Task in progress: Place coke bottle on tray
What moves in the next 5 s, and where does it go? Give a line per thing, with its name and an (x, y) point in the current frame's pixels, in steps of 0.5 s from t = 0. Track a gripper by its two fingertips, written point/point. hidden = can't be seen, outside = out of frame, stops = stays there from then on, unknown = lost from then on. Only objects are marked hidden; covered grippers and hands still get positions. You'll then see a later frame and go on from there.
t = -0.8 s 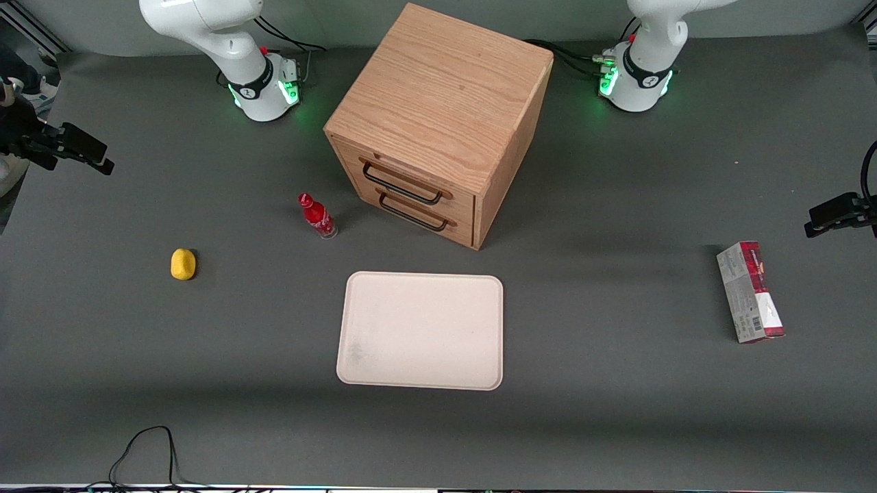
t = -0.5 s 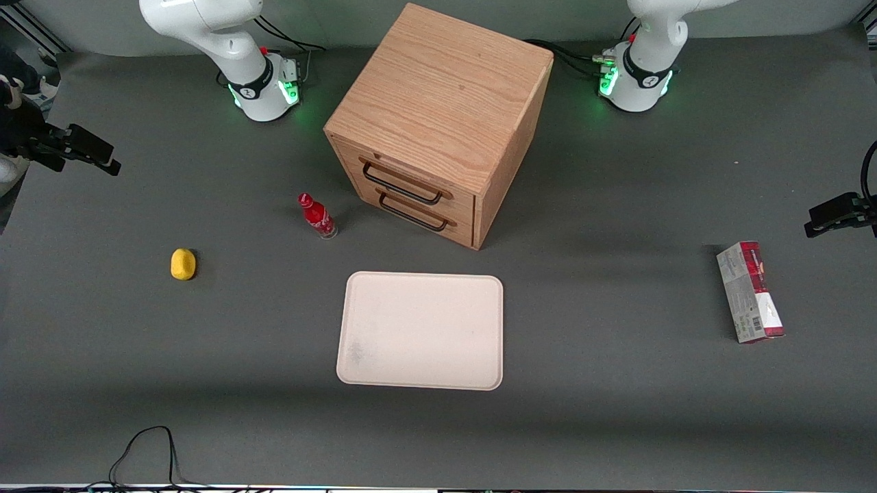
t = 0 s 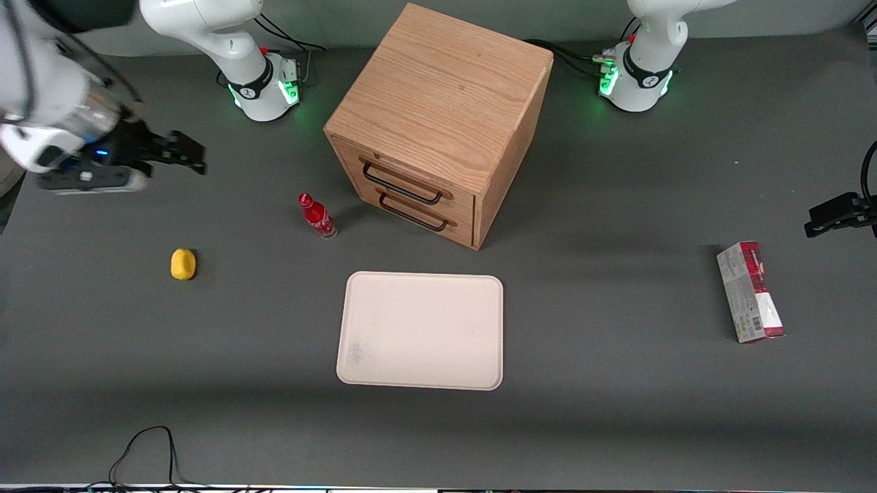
red coke bottle: (318, 216) (318, 216) (318, 216) (318, 216) (318, 216) (313, 220) (285, 230) (253, 251) (291, 314) (338, 355) (354, 356)
gripper: (153, 173)/(202, 170) (251, 198)/(293, 195) (280, 204)/(318, 202) (288, 206)/(325, 203) (296, 210)/(324, 208) (302, 212)/(317, 211) (263, 218)/(281, 218) (218, 236)/(239, 237) (267, 309)/(288, 308) (320, 353)/(338, 352) (341, 354)/(357, 353)

